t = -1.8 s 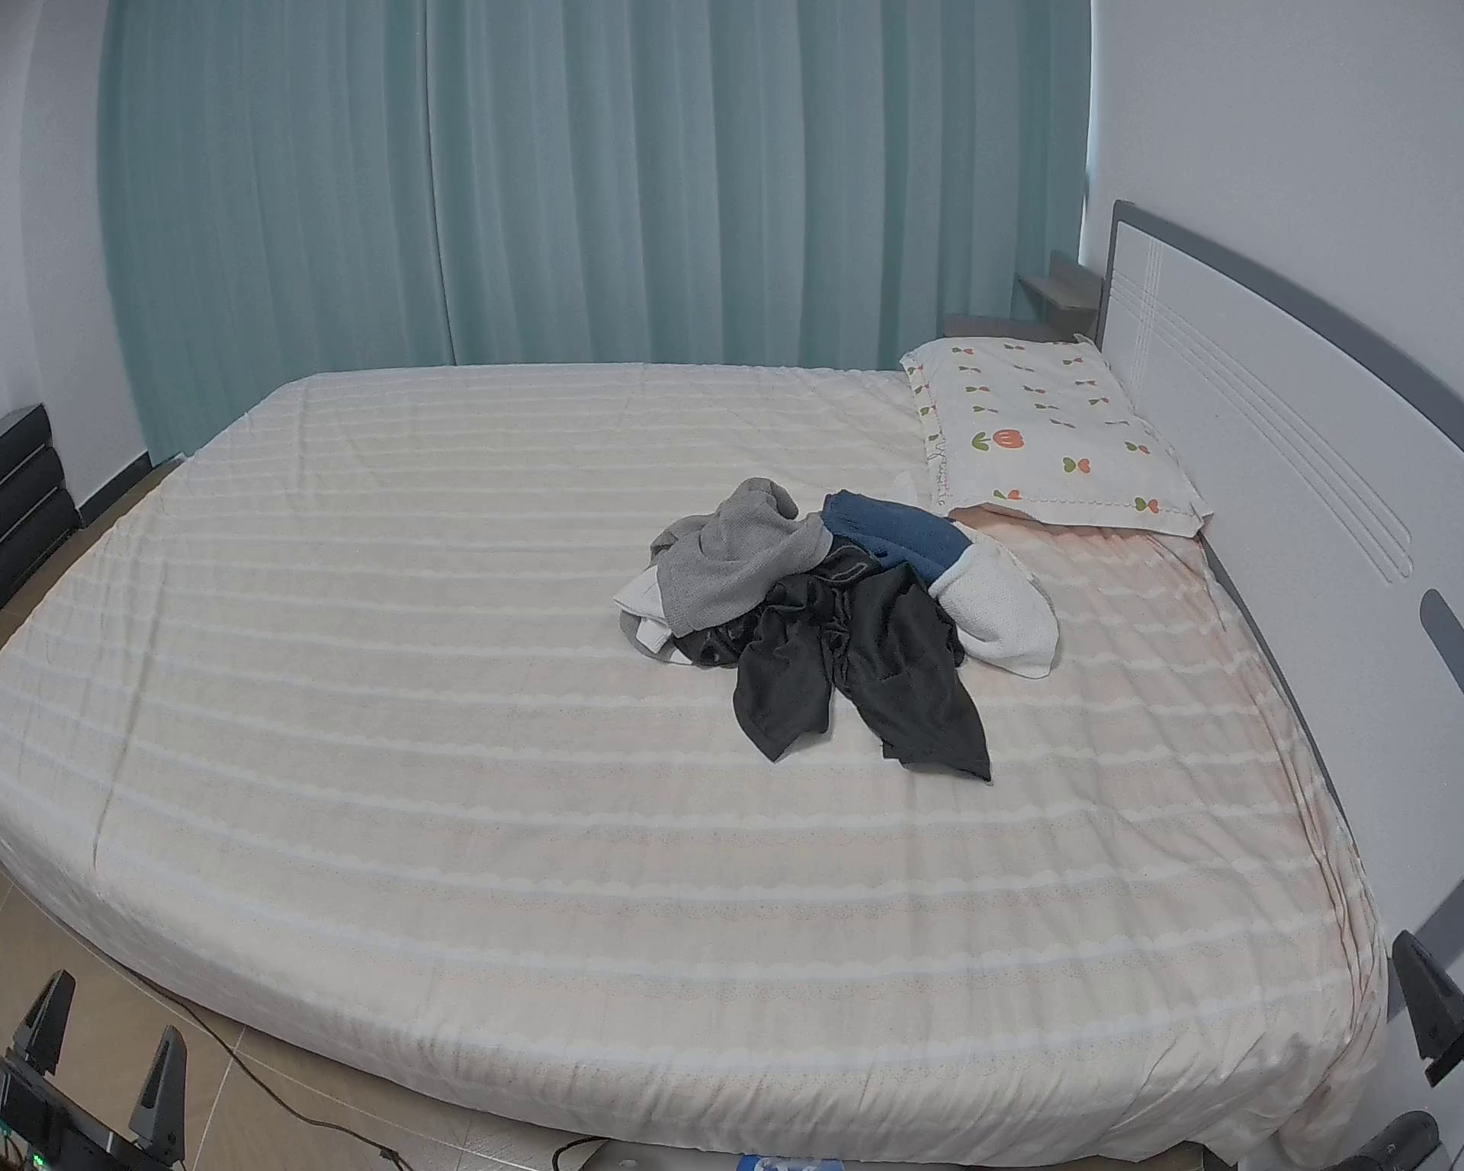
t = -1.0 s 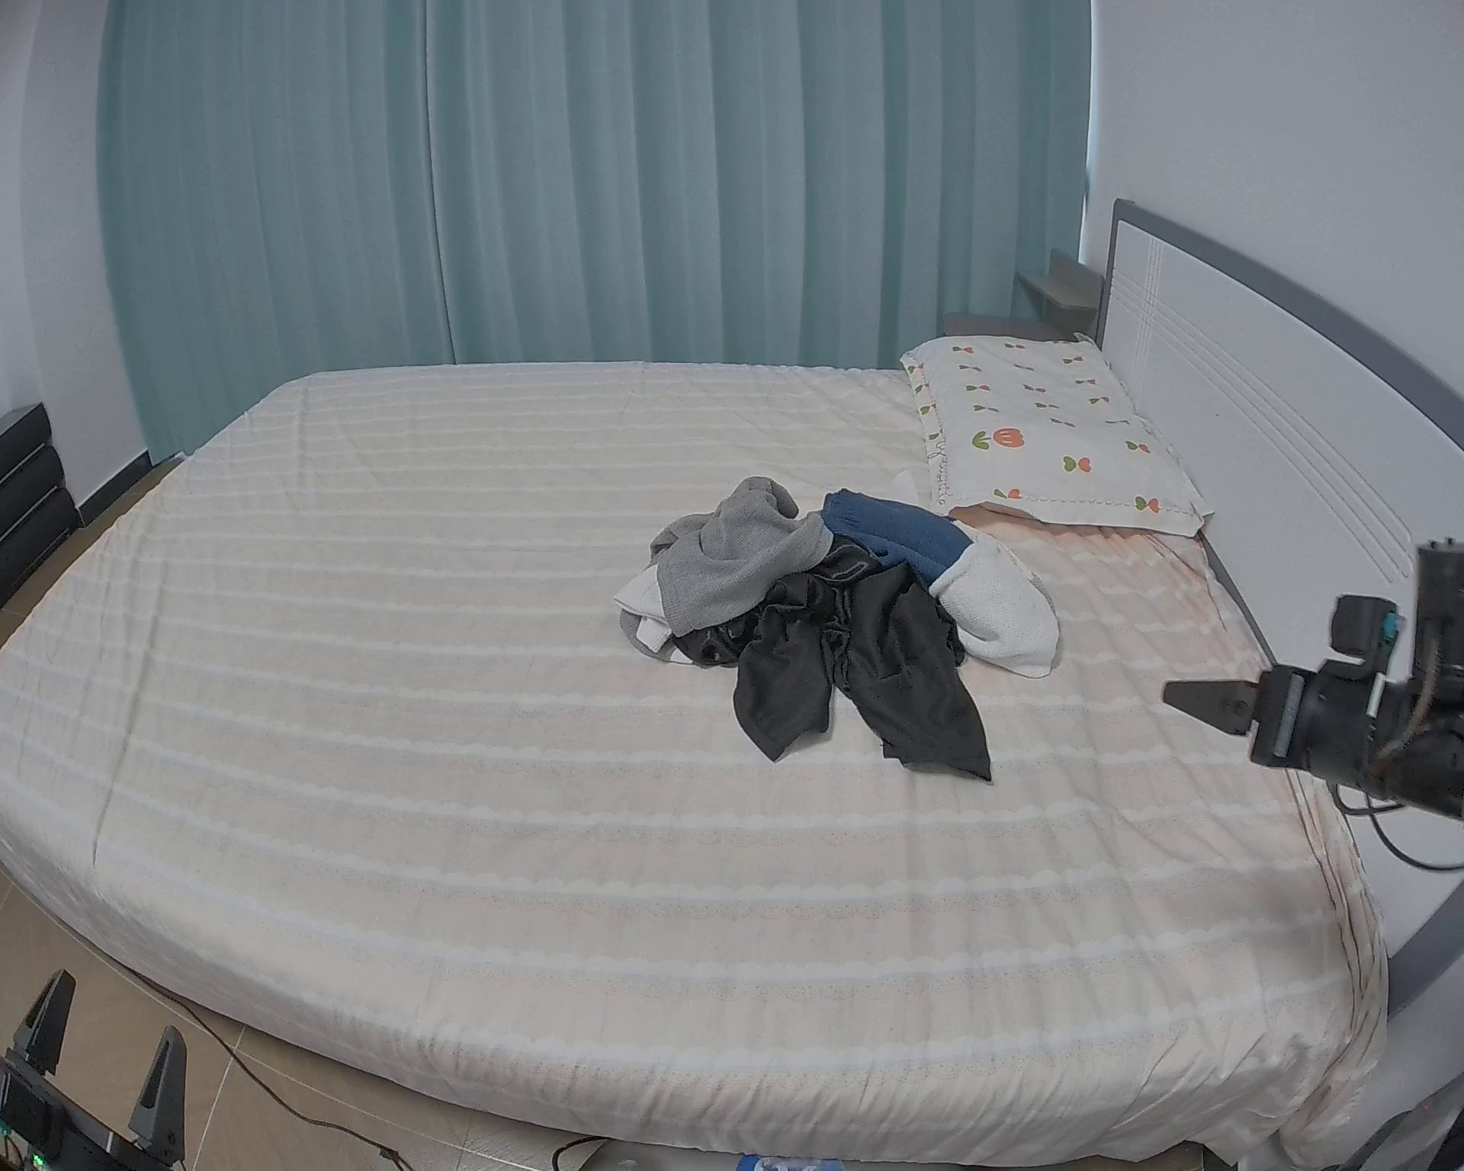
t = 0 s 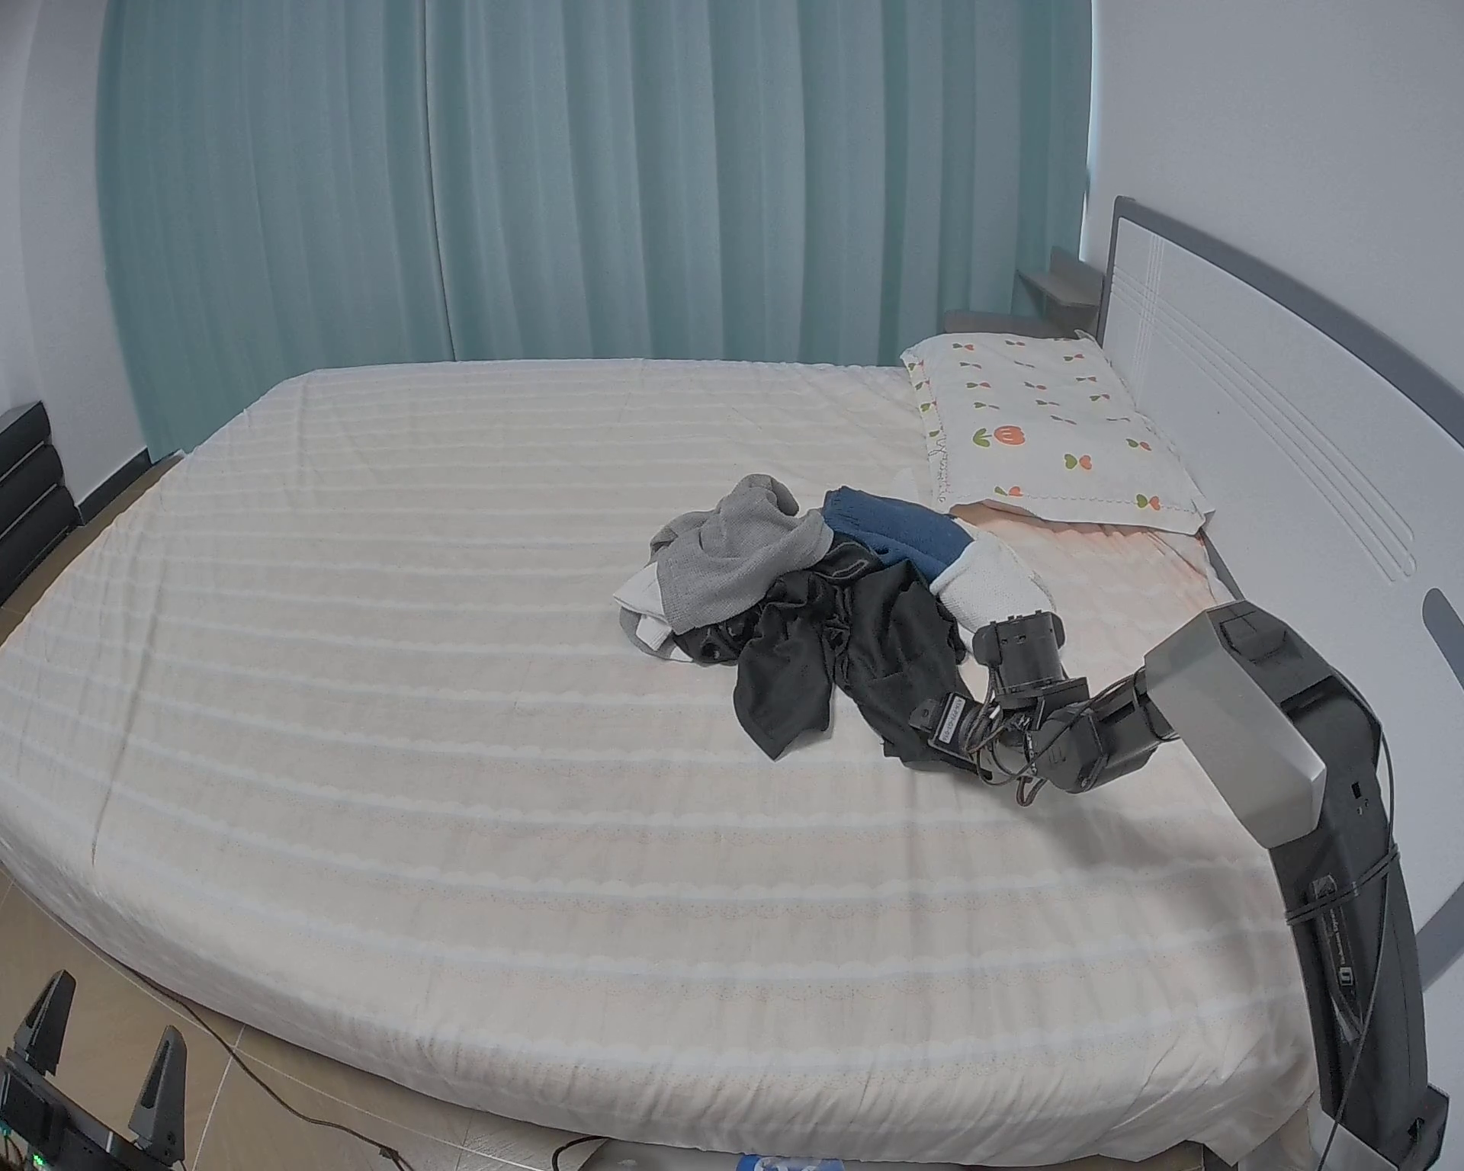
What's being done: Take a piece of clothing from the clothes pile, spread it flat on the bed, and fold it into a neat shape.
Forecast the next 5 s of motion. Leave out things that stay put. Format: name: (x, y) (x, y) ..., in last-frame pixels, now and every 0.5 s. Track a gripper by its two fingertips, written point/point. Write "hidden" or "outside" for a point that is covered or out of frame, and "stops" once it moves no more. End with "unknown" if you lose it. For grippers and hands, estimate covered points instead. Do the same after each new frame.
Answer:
black T-shirt: (856, 659) (856, 659) (856, 659) (867, 672) (883, 716) (915, 755) stops
robot's left gripper: (70, 974)/(172, 1029) (70, 974)/(172, 1029) (70, 975)/(171, 1028) (67, 971)/(167, 1025) outside/(68, 849) (273, 756)/(383, 815) (540, 790)/(664, 830) (669, 795)/(784, 826) (705, 778)/(812, 802) (709, 753)/(808, 769) (731, 768)/(736, 768)
robot's right gripper: (920, 709)/(998, 744) (913, 711)/(973, 738) (935, 722)/(940, 725) (954, 723)/(958, 726) (995, 690)/(999, 695) (1083, 698)/(1086, 703) (1102, 706)/(1105, 710) (1099, 698)/(1102, 703) (1101, 680)/(1104, 684) (1103, 676)/(1105, 681) (1096, 690)/(1098, 695)

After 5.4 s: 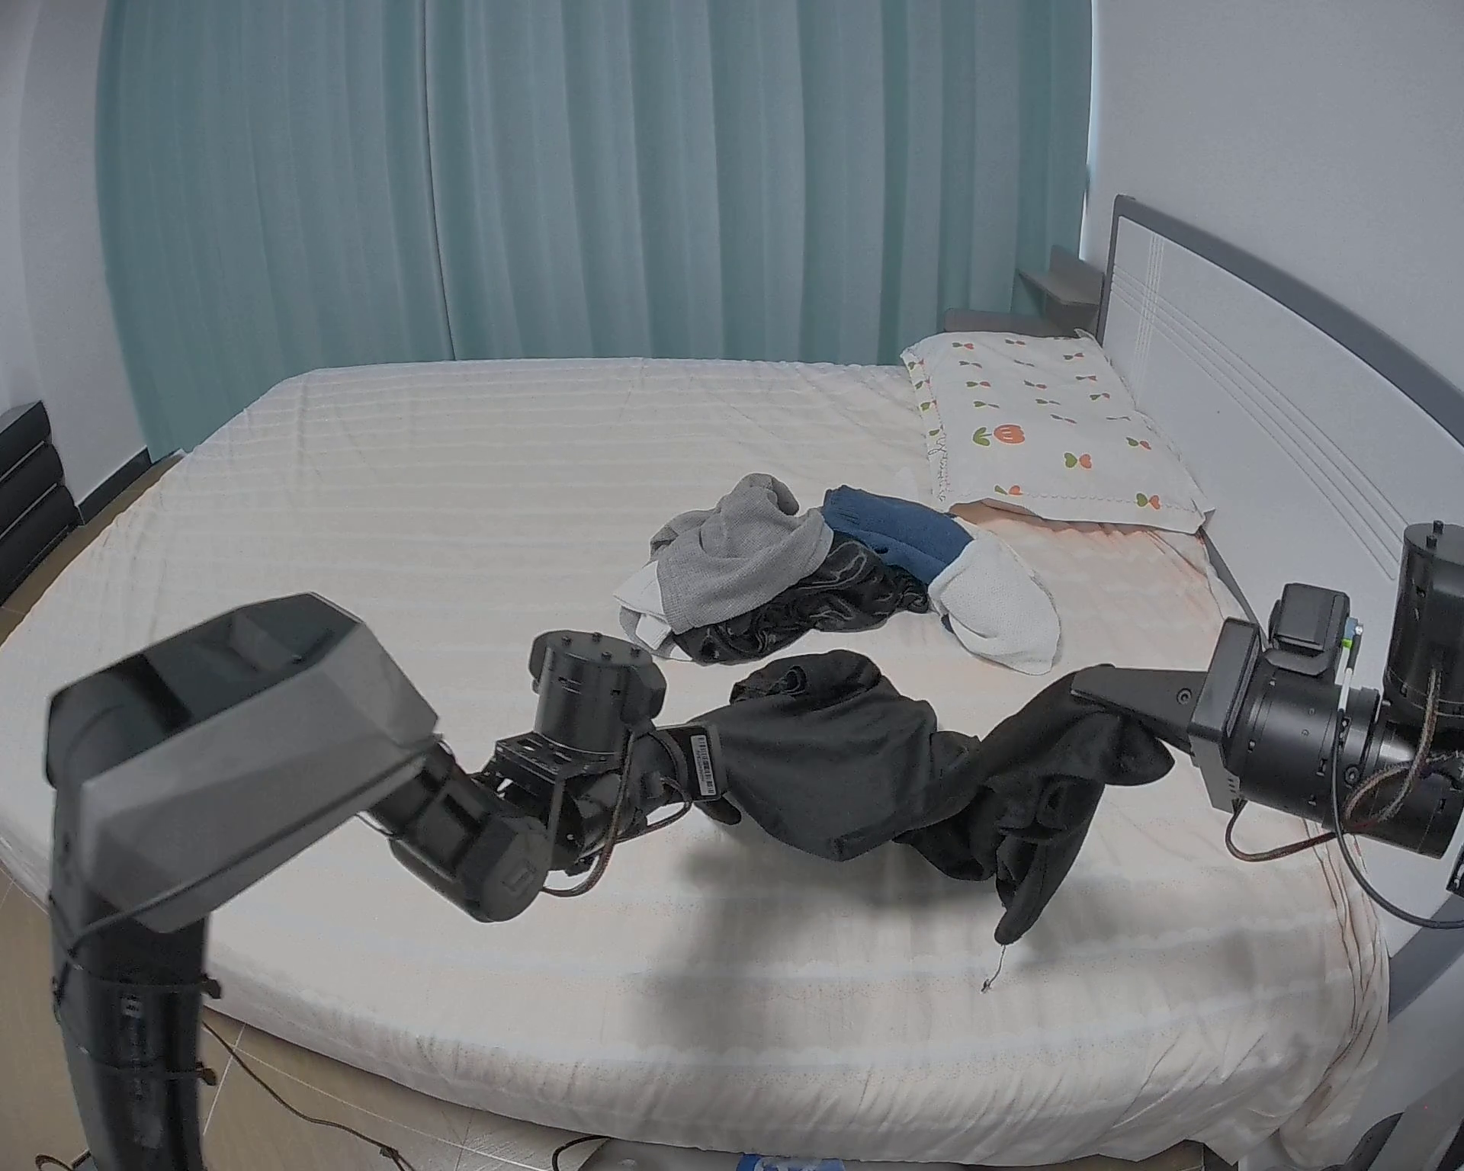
black T-shirt: (910, 771) (853, 752) (810, 810) (787, 835) (775, 823) (770, 816) (773, 814) (794, 819) (815, 825) (830, 830) (834, 834)
robot's left gripper: (691, 736)/(697, 735) (593, 758)/(600, 756) (564, 801)/(570, 798) (562, 880)/(567, 876) (546, 897)/(551, 893) (545, 888)/(549, 884) (547, 877)/(552, 873) (549, 858)/(553, 853) stops
robot's right gripper: (1088, 664)/(1091, 669) (1012, 526)/(1015, 531) (977, 608)/(980, 612) (963, 711)/(966, 714) (959, 730)/(962, 734) (944, 745)/(948, 749) (947, 750)/(951, 753) (968, 723)/(972, 726) (981, 693)/(984, 697) stops

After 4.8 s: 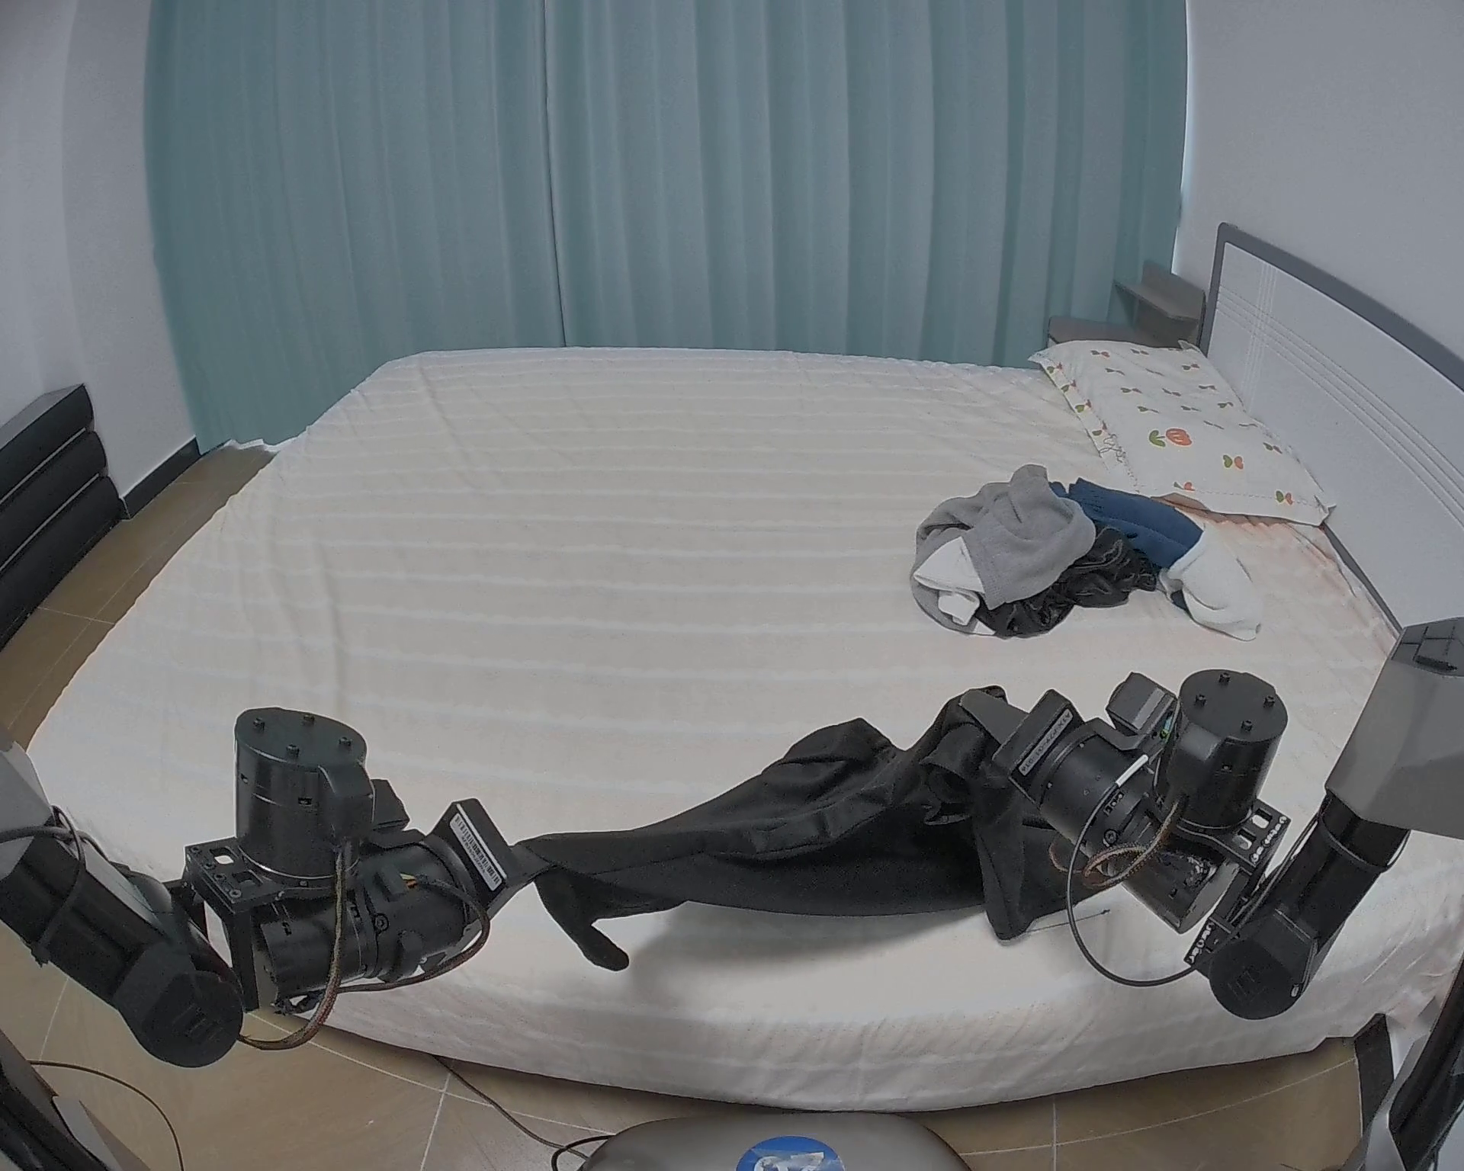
black T-shirt: (833, 832) (837, 837) (840, 845) (842, 835) (853, 776) (872, 695) (908, 613) (887, 629) (862, 666) (861, 754) (852, 828)
robot's left gripper: (549, 858)/(554, 853) (548, 856)/(552, 851) (549, 855)/(554, 850) (553, 859)/(558, 854) (544, 839)/(548, 834) (494, 764)/(498, 759) (441, 531)/(445, 523) (505, 504)/(510, 497) (568, 517)/(573, 511) (592, 534)/(596, 528) (619, 612)/(623, 608)
robot's right gripper: (976, 686)/(980, 690) (971, 689)/(974, 692) (974, 697)/(978, 701) (984, 709)/(988, 713) (1017, 664)/(1020, 668) (1148, 581)/(1150, 585) (1359, 147)/(1359, 156) (1200, 156)/(1203, 162) (1135, 256)/(1139, 261) (1087, 350)/(1090, 355) (1052, 457)/(1055, 461)

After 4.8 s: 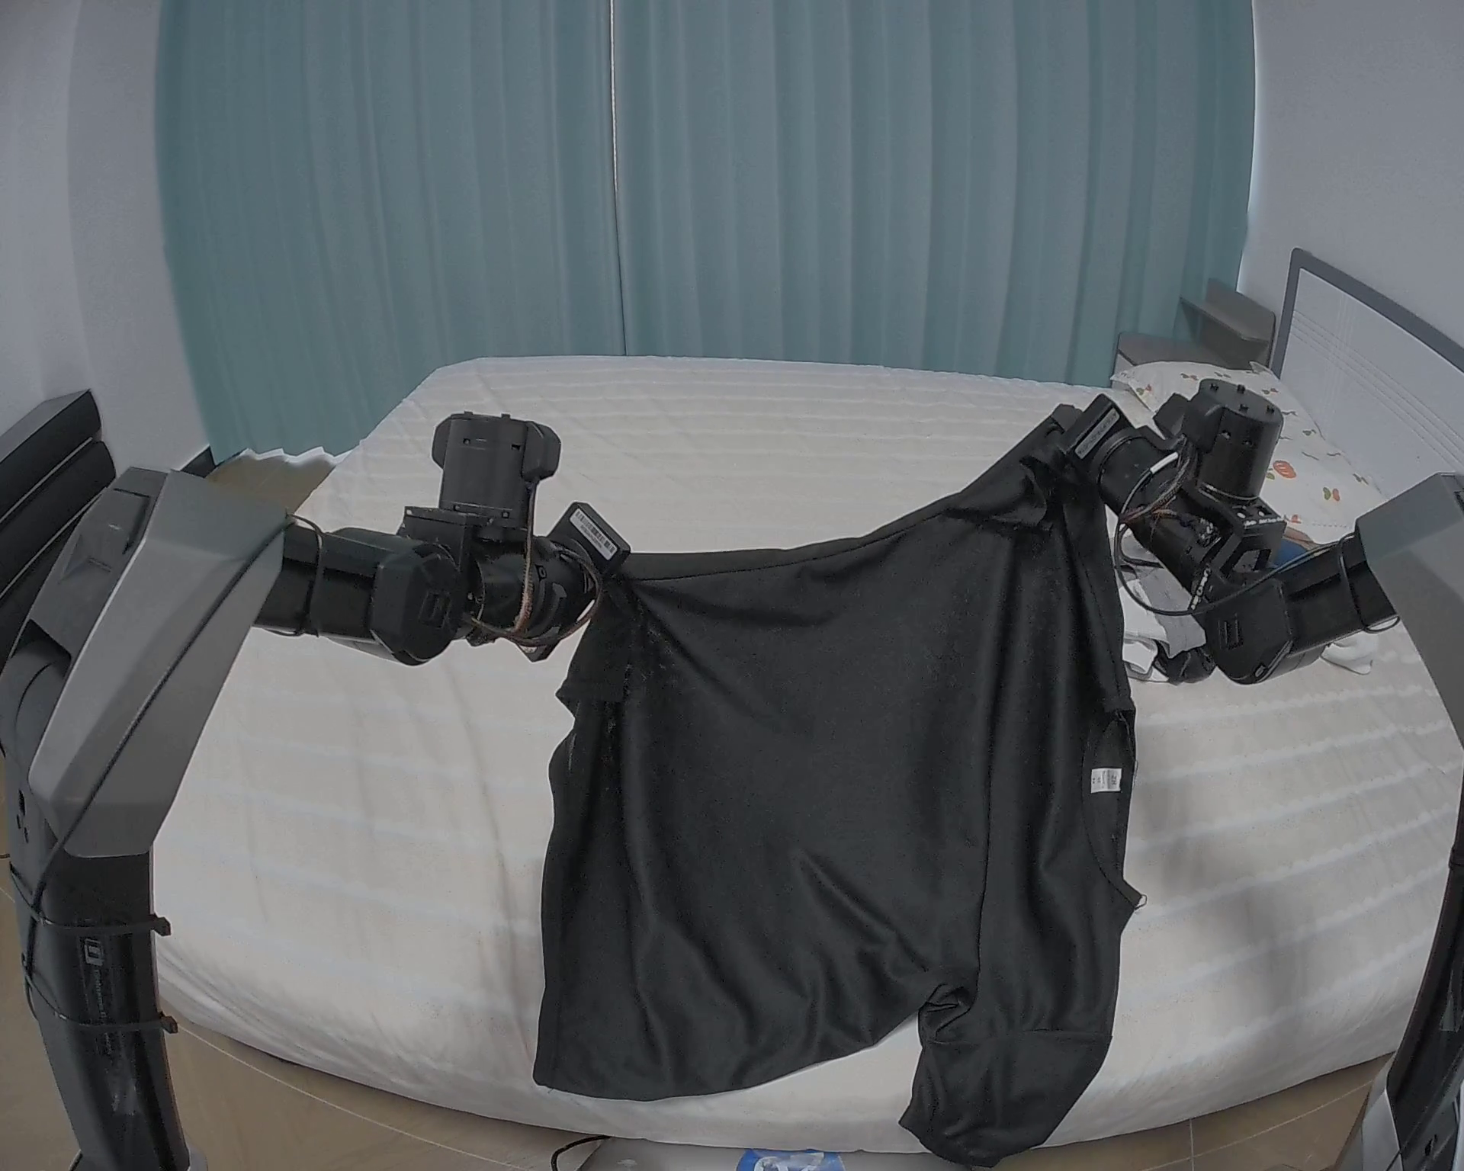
black T-shirt: (858, 807) (844, 858) (833, 899) (833, 899) (833, 899) (833, 894) (828, 842) stops
robot's left gripper: (609, 582)/(613, 577) (604, 696)/(652, 638) (565, 774)/(632, 704) (528, 787)/(599, 719) (518, 834)/(587, 757) (521, 912)/(584, 832) (520, 953)/(591, 883) (546, 961)/(635, 914) (542, 971)/(634, 930) (552, 966)/(617, 939) (555, 966)/(560, 964)
robot's right gripper: (1065, 408)/(1069, 412) (1008, 528)/(1043, 559) (998, 649)/(1065, 696) (1030, 609)/(1087, 670) (1056, 706)/(1108, 770) (1069, 829)/(1113, 888) (1058, 888)/(1106, 940) (1046, 898)/(1095, 945) (1042, 900)/(1091, 947) (1040, 904)/(1091, 949) (1042, 917)/(1098, 957)

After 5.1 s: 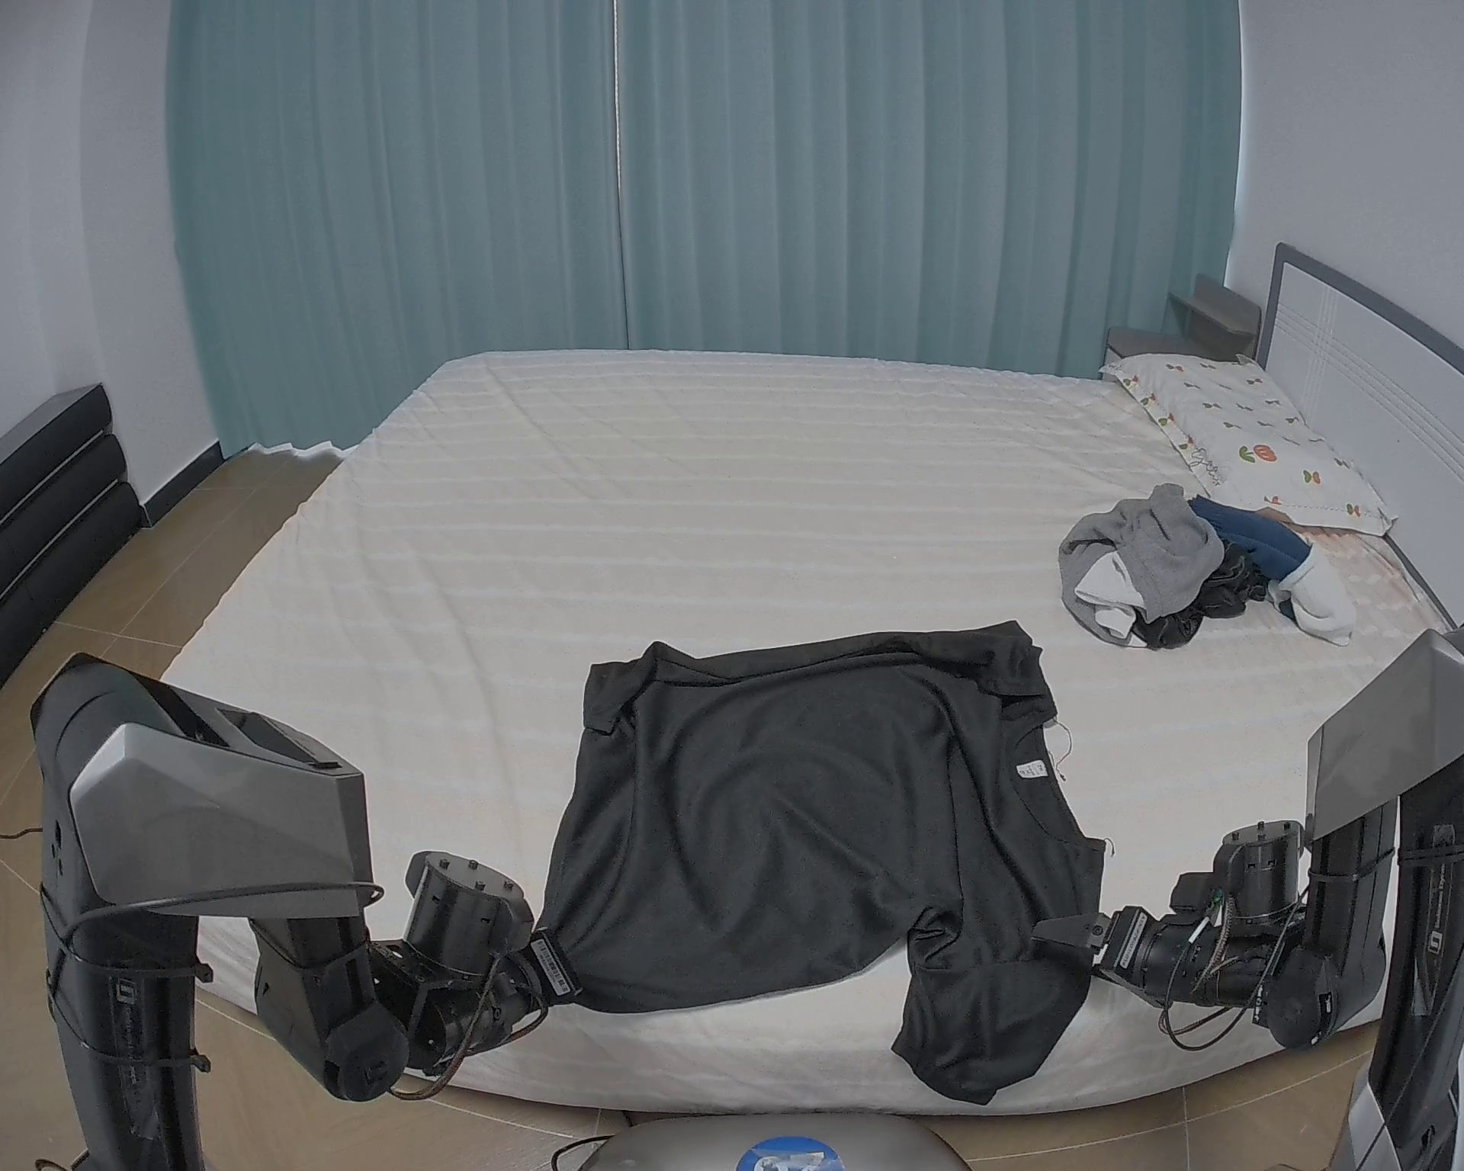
robot's left gripper: (546, 961)/(551, 959) (474, 905)/(478, 902) (451, 897)/(455, 894) (473, 928)/(478, 925) (483, 937)/(488, 934) (483, 938)/(488, 935) (483, 938)/(488, 935) (475, 960)/(481, 958) (479, 996)/(484, 995) (433, 972)/(526, 938) (439, 935)/(522, 885)
robot's right gripper: (1041, 920)/(1097, 959) (1037, 903)/(1095, 942) (1076, 879)/(1084, 885) (1112, 835)/(1115, 838) (1101, 841)/(1149, 882) (1064, 936)/(1120, 958) (1106, 964)/(1109, 965) (1137, 994)/(1140, 994) (1142, 994)/(1146, 994) (1113, 916)/(1171, 941) (1097, 807)/(1124, 879)

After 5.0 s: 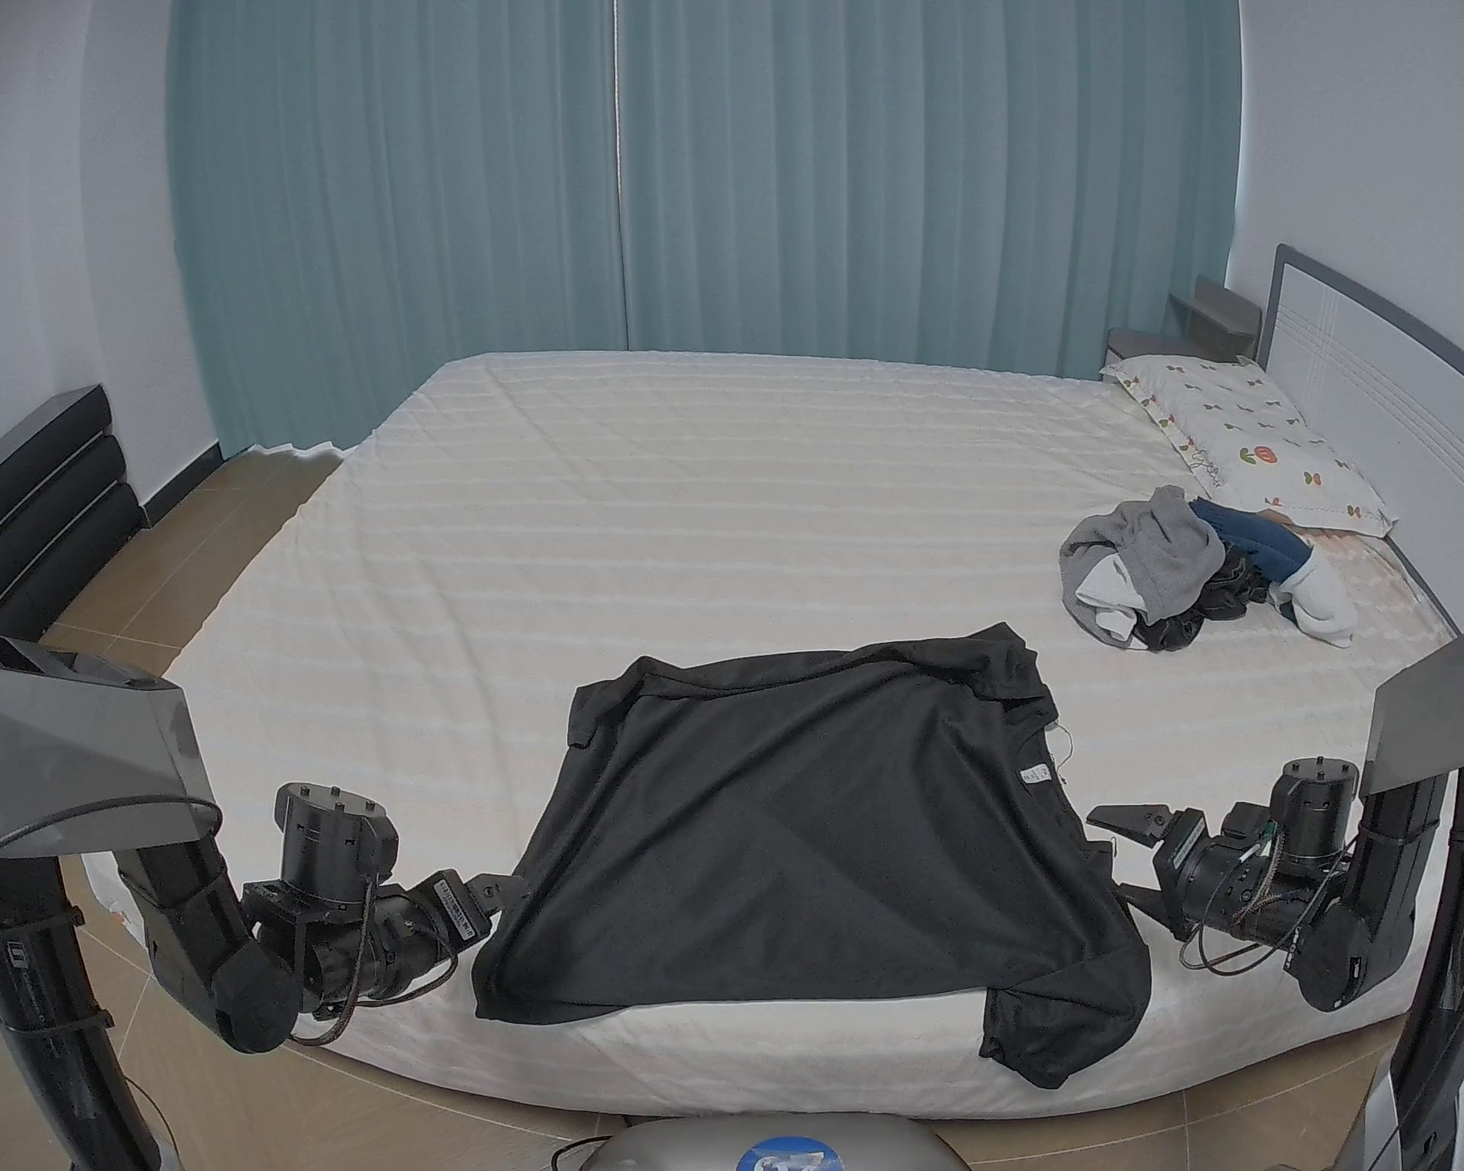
black T-shirt: (826, 846) (828, 901) (812, 905) (796, 910) (785, 915) stops
robot's left gripper: (439, 935)/(522, 885) (445, 936)/(527, 885) (460, 925)/(536, 866) (472, 921)/(544, 856) (466, 913)/(537, 847) (466, 904)/(537, 838) (471, 810)/(537, 738) (503, 736)/(568, 675) (505, 778)/(570, 722) (533, 738)/(537, 735) (511, 726)/(515, 723)
robot's right gripper: (1097, 807)/(1124, 879) (1058, 841)/(1089, 909) (1053, 849)/(1086, 917) stops

